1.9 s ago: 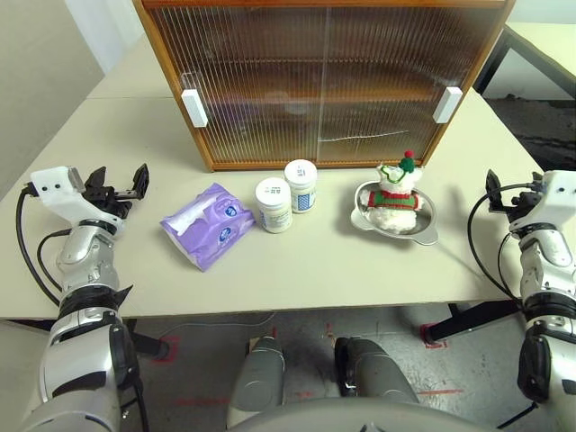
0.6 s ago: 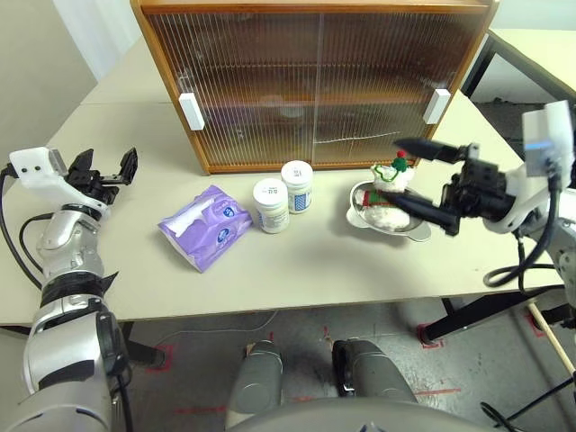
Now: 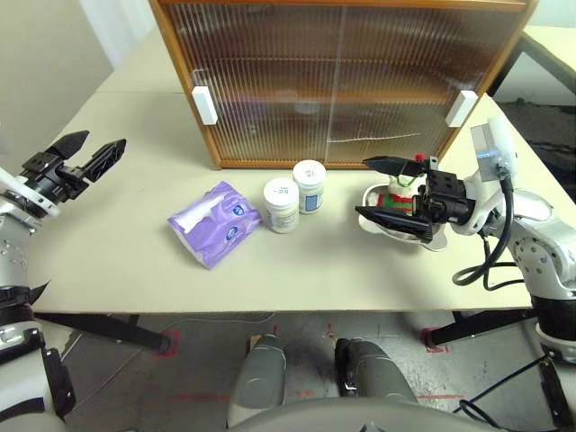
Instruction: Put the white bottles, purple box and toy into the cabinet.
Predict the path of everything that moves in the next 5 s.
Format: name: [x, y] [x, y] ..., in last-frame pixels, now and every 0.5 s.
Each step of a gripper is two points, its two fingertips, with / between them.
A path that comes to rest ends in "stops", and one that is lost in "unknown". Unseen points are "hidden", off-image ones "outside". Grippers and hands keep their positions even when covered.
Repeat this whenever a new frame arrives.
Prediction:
purple tissue pack: [214, 224] [231, 216] [230, 217] [226, 218] [223, 220] [217, 223] [214, 225] [210, 226] [206, 228] [209, 227] [213, 226]
white bottle: [282, 205] [298, 202] [297, 202] [293, 203] [290, 203] [284, 204] [281, 205] [278, 207] [274, 208] [277, 207] [280, 207]
white bottle: [309, 186] [326, 185] [324, 185] [321, 185] [317, 185] [310, 186] [308, 186] [304, 188] [300, 189] [303, 188] [307, 188]
ribbed glass sliding door: [263, 85] [287, 81] [285, 82] [286, 83] [296, 85] [322, 87] [350, 89] [373, 89] [372, 89] [376, 89] [381, 89]
left gripper: [89, 131]/[126, 139] [151, 117]/[170, 121] [192, 109]/[200, 111] [216, 102]/[220, 104] [231, 98]/[235, 100] [256, 95]/[260, 97] [284, 94]/[288, 96] [305, 93]/[308, 96] [303, 91]/[307, 94] [271, 97]/[281, 106] [234, 105]/[250, 122]
right gripper: [355, 208]/[362, 162] [347, 207]/[356, 162] [350, 196]/[362, 152] [352, 190]/[366, 147] [355, 188]/[371, 145] [358, 188]/[375, 147] [361, 187]/[380, 146] [368, 186]/[390, 143] [371, 182]/[395, 139] [366, 180]/[388, 138] [359, 180]/[378, 138]

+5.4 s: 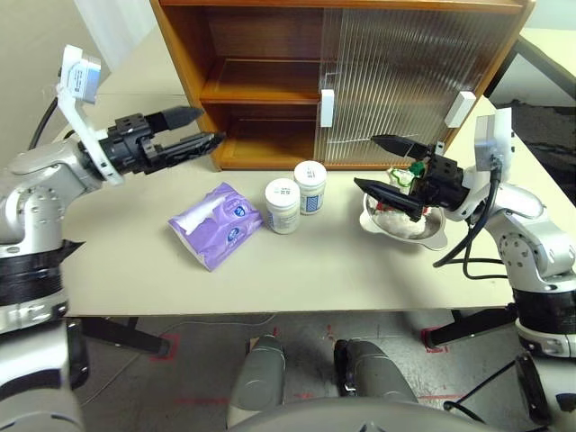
purple tissue pack: [216, 225] [216, 226] [214, 226] [215, 227] [217, 225] [221, 185] [230, 133] [244, 107] [253, 85] [254, 77] [247, 69]
left gripper: [203, 111]/[226, 135] [204, 150]/[225, 178] [200, 189]/[222, 219] [203, 211]/[225, 242] [206, 217]/[226, 242] [215, 174]/[229, 186] [229, 121]/[239, 126] [241, 97]/[252, 102] [250, 74]/[261, 80] [254, 68]/[264, 74] [251, 63]/[260, 68]

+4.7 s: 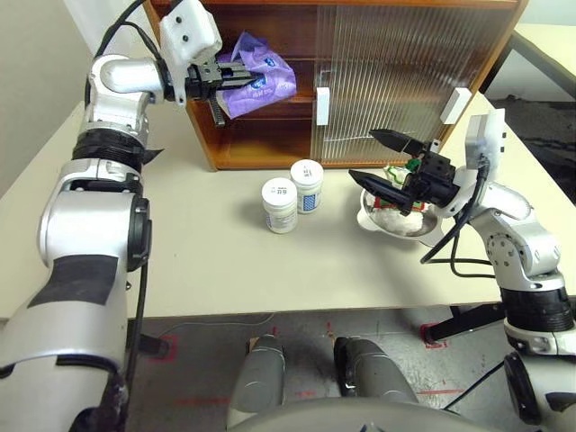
purple tissue pack: [253, 78] [243, 63] [238, 63] [240, 63] [244, 62] [243, 62] [247, 62] [254, 61] stops
left gripper: [255, 71]/[264, 77] [248, 58]/[258, 61] [238, 38]/[272, 61] [219, 11]/[281, 33] [222, 43]/[245, 56] [221, 77]/[226, 80] [234, 82]/[239, 84] [249, 79]/[254, 81] [244, 69]/[248, 71] [246, 79]/[250, 82] [245, 149]/[259, 174]

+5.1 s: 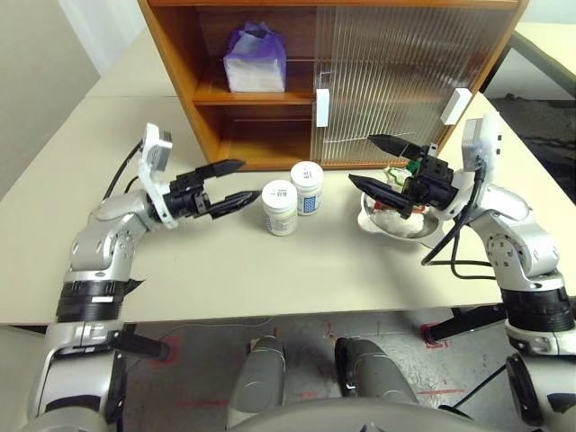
white bottle: [280, 208] [282, 207] [280, 207] [278, 207] [277, 207] [275, 202] [258, 180] [249, 152] [246, 137] [247, 131] [248, 130]
left gripper: [245, 163]/[261, 193] [257, 193]/[269, 226] [262, 192]/[278, 223] [268, 200]/[283, 231] [269, 200]/[285, 229] [268, 199]/[284, 220] [252, 177]/[270, 197] [242, 152]/[264, 165] [236, 138]/[262, 147] [235, 132]/[263, 139] [234, 132]/[264, 138]

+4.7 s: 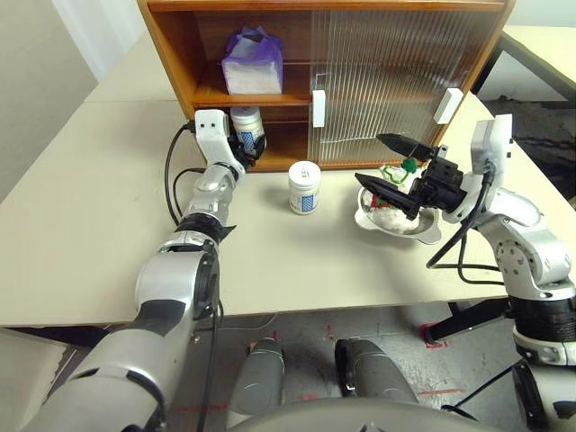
purple tissue pack: [253, 62] [250, 63] [247, 63] [245, 64] [246, 64] [247, 64] [249, 64] [249, 64] [247, 64] [246, 64] [241, 64]
white bottle: [248, 130] [247, 131] [246, 132] [246, 133] [246, 134] [246, 134] [247, 134] [248, 134] [250, 133] [257, 131] [262, 129]
left gripper: [235, 131]/[264, 137] [233, 133]/[264, 138] [232, 135]/[264, 139] [230, 136]/[264, 140] [227, 143]/[259, 148] [223, 151]/[254, 155] [229, 148]/[240, 150] [229, 141]/[233, 142] [231, 141]/[235, 142] [240, 141]/[245, 142] [245, 138]/[250, 139]

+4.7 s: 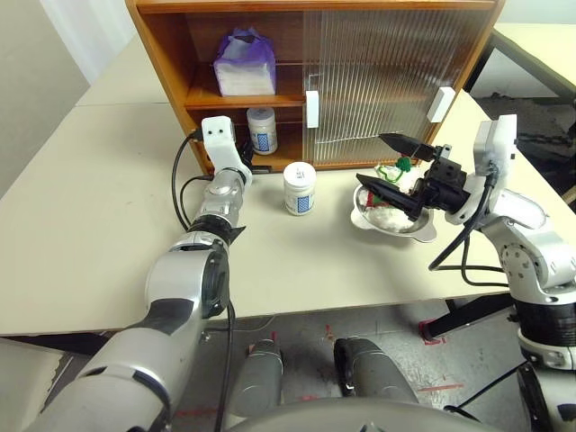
purple tissue pack: [245, 64] [239, 64] [233, 65] [229, 66] [224, 67] [226, 66] [234, 65] [241, 64] [237, 66] stops
white bottle: [262, 130] [263, 128] [264, 126] [263, 125] [263, 125] [267, 124] [273, 123] [280, 123] [276, 124] stops
white bottle: [300, 188] [296, 189] [292, 190] [290, 190] [286, 191] [287, 190] [293, 189] [298, 188] [294, 190] [292, 190] [289, 187]
ribbed glass sliding door: [369, 89] [364, 89] [359, 88] [355, 88] [350, 88] [352, 88] [360, 88] [367, 88] [362, 90] stops
left gripper: [245, 139]/[249, 140] [246, 138]/[250, 139] [247, 136]/[251, 137] [242, 135]/[247, 136] [238, 135]/[242, 137] [242, 143]/[247, 147] [257, 163]/[265, 179] [272, 183]/[283, 211] [285, 184]/[299, 212] [287, 184]/[303, 210] [285, 185]/[299, 205]

